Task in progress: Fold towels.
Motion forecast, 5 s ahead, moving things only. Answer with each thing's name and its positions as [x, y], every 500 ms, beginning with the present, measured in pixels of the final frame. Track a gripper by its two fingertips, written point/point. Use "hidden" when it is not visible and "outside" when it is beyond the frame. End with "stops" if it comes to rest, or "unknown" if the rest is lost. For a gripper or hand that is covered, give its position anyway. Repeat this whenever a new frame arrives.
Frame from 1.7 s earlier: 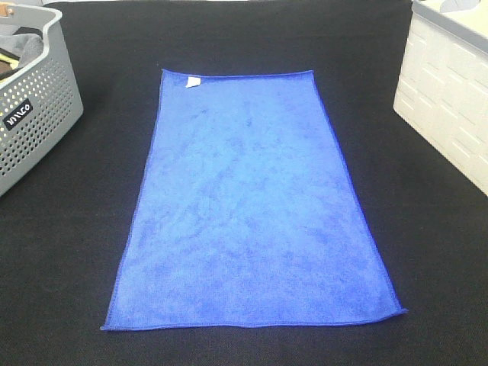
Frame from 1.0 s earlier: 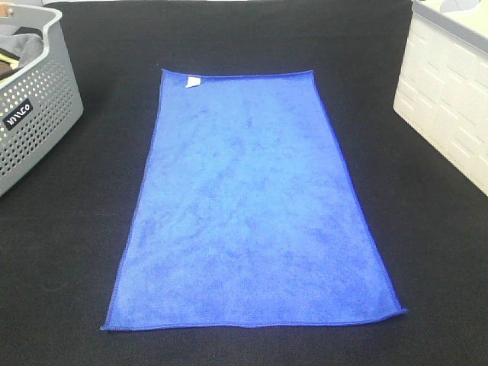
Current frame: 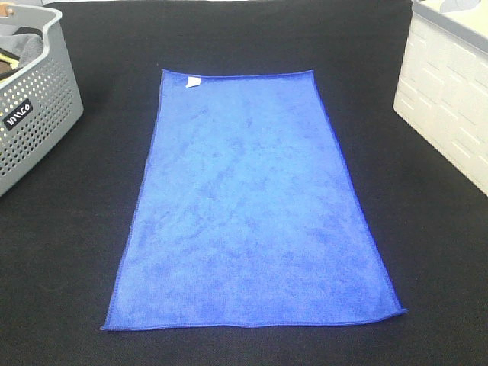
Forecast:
left gripper: outside outside outside outside outside outside outside [83, 252]/[30, 276] [107, 272]/[54, 297] [127, 281]/[78, 303] [135, 282]/[109, 295]
right gripper: outside outside outside outside outside outside outside [406, 248]/[469, 268] [380, 257]/[438, 275] [347, 268]/[402, 283] [342, 276]/[374, 283]

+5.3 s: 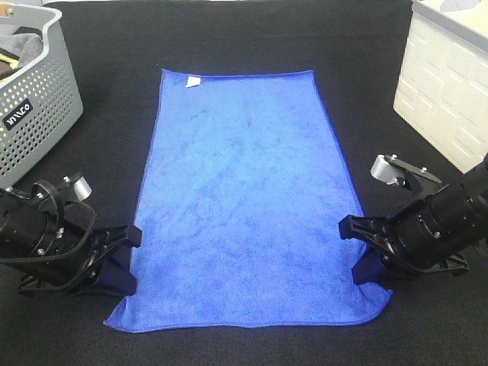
blue towel: [246, 212] [240, 212] [231, 242] [227, 218] [224, 195] [224, 171] [222, 150] [225, 150] stops
left gripper: [134, 286]/[129, 291] [123, 281]/[119, 287] [74, 326]/[69, 333] [75, 275]/[71, 283] [81, 219]/[77, 226] [115, 135]/[111, 141] [131, 86]/[127, 90] [145, 93]/[133, 98] [155, 103]/[136, 109] [149, 129]/[115, 136] [141, 156]/[95, 164]
right gripper: [355, 277]/[361, 279] [350, 272]/[356, 276] [375, 330]/[382, 336] [363, 270]/[373, 276] [349, 207]/[361, 212] [324, 131]/[329, 133] [305, 92]/[312, 94] [297, 100]/[321, 100] [292, 110]/[331, 109] [302, 139]/[345, 140] [312, 165]/[358, 168]

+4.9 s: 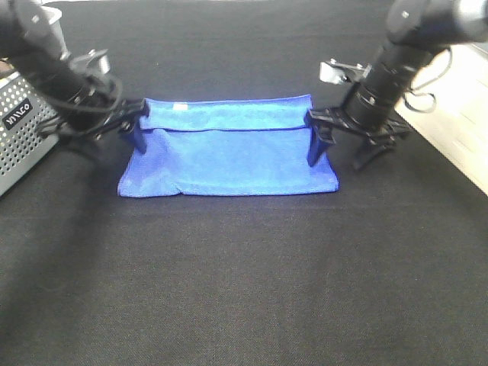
blue towel: [228, 149] [228, 149] [227, 149] [222, 153] [216, 188] [214, 204] [216, 174] [216, 166] stops
left gripper: [143, 151]/[98, 159] [136, 176]/[96, 184] [144, 180]/[125, 183] [125, 190]/[118, 192] [92, 230]/[86, 231] [78, 244]/[72, 244] [104, 165]/[98, 167] [124, 150]/[119, 151] [133, 153]/[122, 155] [140, 158]/[124, 160] [148, 162]/[126, 165]
right gripper: [311, 164]/[356, 168] [313, 170]/[354, 172] [304, 177]/[326, 177] [311, 184]/[319, 184] [331, 222]/[337, 222] [337, 242]/[343, 242] [321, 164]/[327, 164] [310, 157]/[316, 157] [308, 155]/[328, 156] [307, 153]/[340, 156] [305, 152]/[353, 156]

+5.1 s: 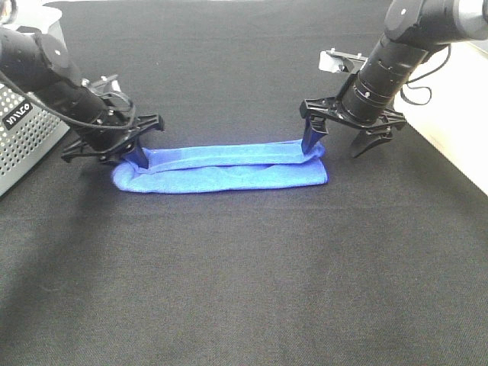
blue towel: [220, 167] [199, 164] [177, 149] [209, 154] [220, 159] [220, 162] stops
left gripper: [146, 166]/[139, 167] [124, 147]/[117, 150] [124, 90]/[117, 92] [201, 116]/[195, 118] [211, 107]/[192, 114] [187, 82]/[149, 95] [176, 78]/[132, 93] [173, 85]/[129, 99] [165, 72]/[117, 84] outside outside
right gripper: [305, 152]/[353, 156] [305, 153]/[353, 157] [306, 156]/[354, 160] [307, 154]/[356, 159] [274, 133]/[318, 149] [223, 102]/[260, 135] [219, 103]/[251, 139] [238, 121]/[267, 151] [283, 100]/[313, 124] [364, 23]/[398, 38] outside

